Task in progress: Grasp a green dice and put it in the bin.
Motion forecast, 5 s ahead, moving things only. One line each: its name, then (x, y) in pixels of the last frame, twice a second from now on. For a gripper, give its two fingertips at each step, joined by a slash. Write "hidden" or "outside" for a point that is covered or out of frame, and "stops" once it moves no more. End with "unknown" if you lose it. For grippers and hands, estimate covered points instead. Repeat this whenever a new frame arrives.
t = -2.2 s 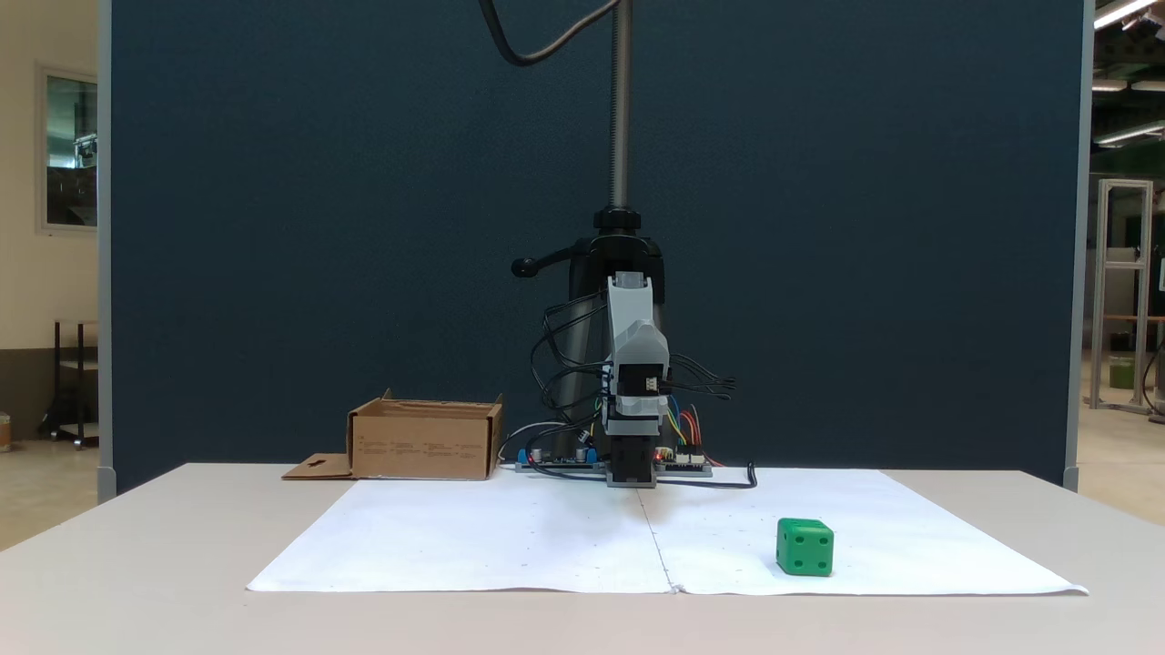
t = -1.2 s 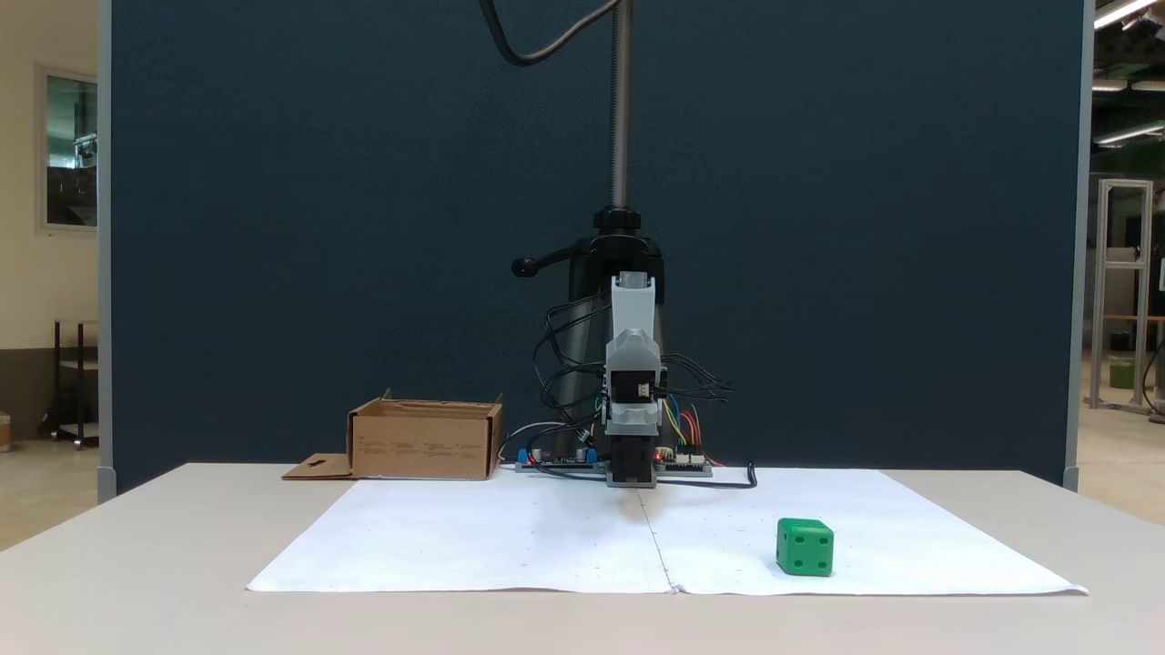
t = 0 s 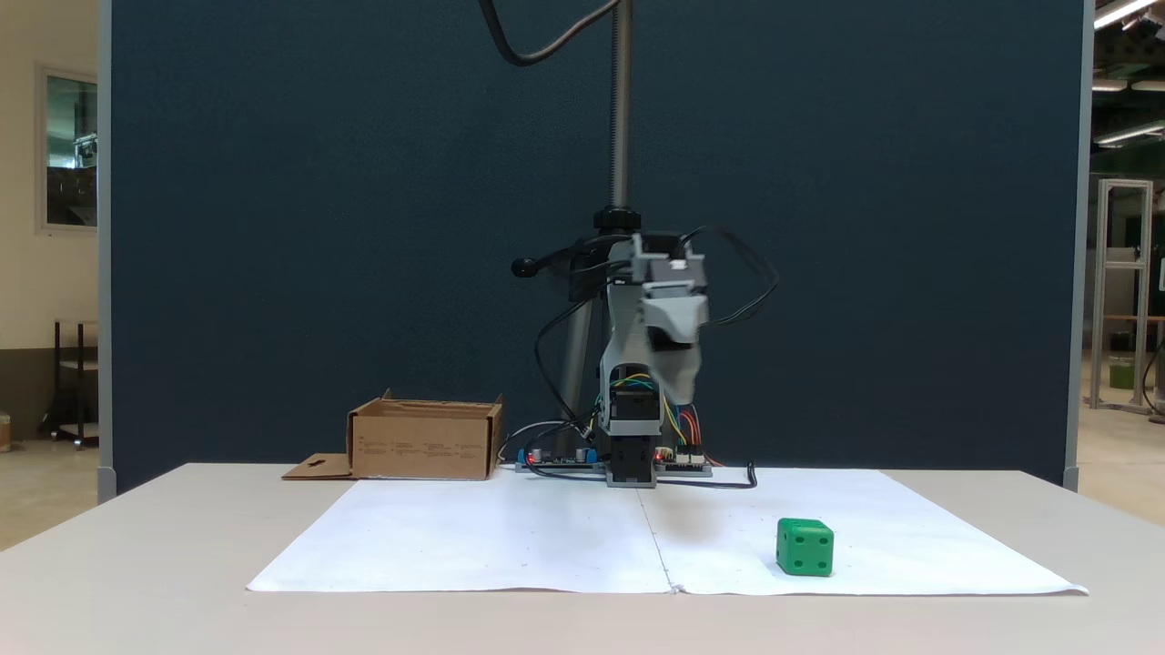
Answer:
gripper: (715, 258)/(703, 322) (829, 372)/(777, 403) (883, 397)/(821, 429) (917, 456)/(849, 481) (931, 478)/(862, 503) (942, 502)/(872, 527) (942, 525)/(871, 547) (938, 532)/(868, 552) (935, 541)/(865, 560) (925, 547)/(866, 562) (885, 560)/(850, 569)

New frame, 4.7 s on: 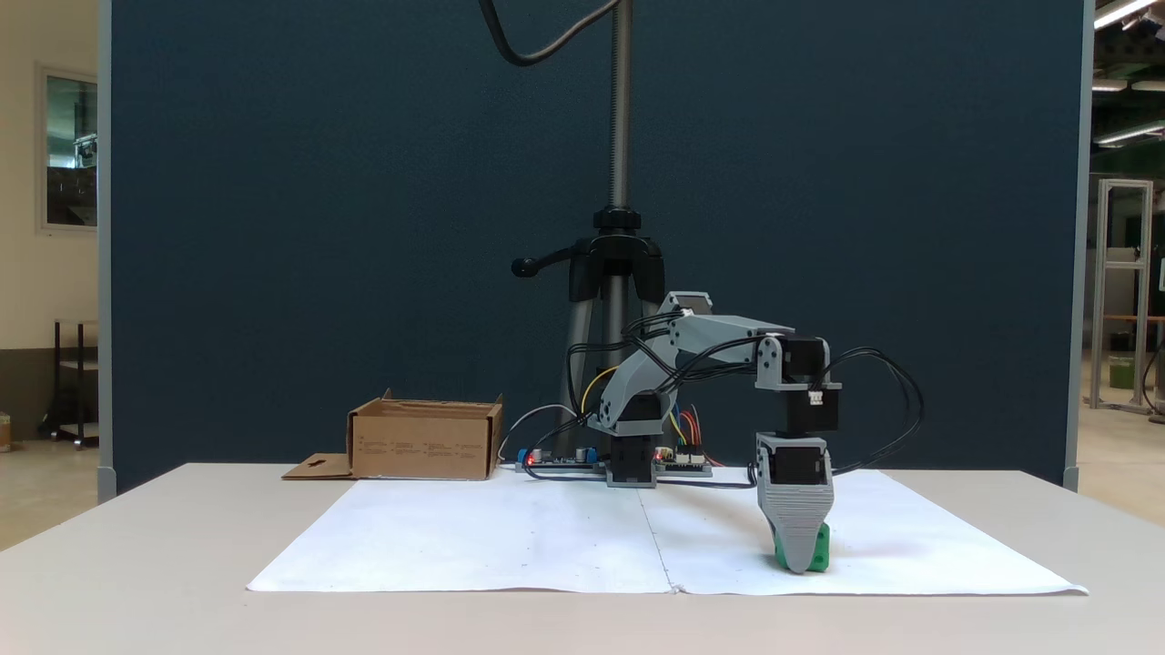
green dice: (801, 544) (774, 544) (604, 424) (465, 340) (437, 352) (454, 412) (428, 431) hidden hidden hidden hidden
gripper: (901, 558)/(862, 567) (851, 558)/(818, 566) (591, 342)/(581, 365) (371, 295)/(388, 318) (367, 297)/(382, 315) (381, 382)/(393, 396) (368, 367)/(382, 390) (336, 250)/(350, 284) (402, 176)/(414, 238) (624, 312)/(621, 366) (637, 408)/(637, 456)

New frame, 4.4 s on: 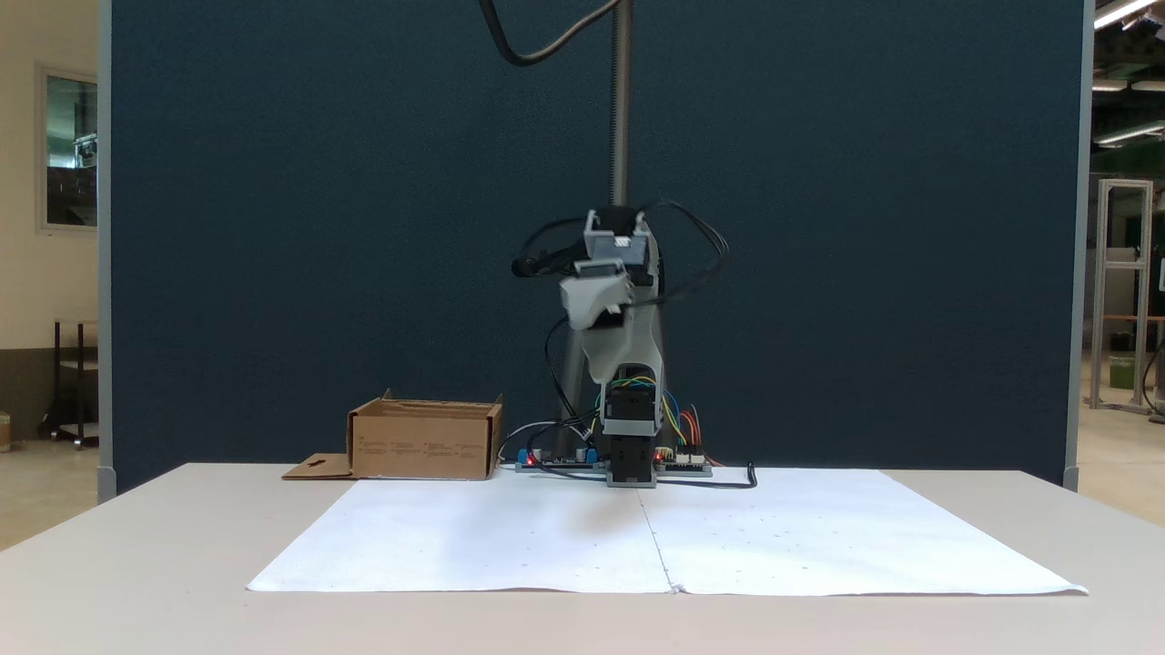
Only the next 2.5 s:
gripper: (597, 250)/(596, 311) (638, 405)/(638, 452) (646, 385)/(649, 440) (645, 329)/(650, 386) (643, 281)/(649, 333) (641, 257)/(648, 301)

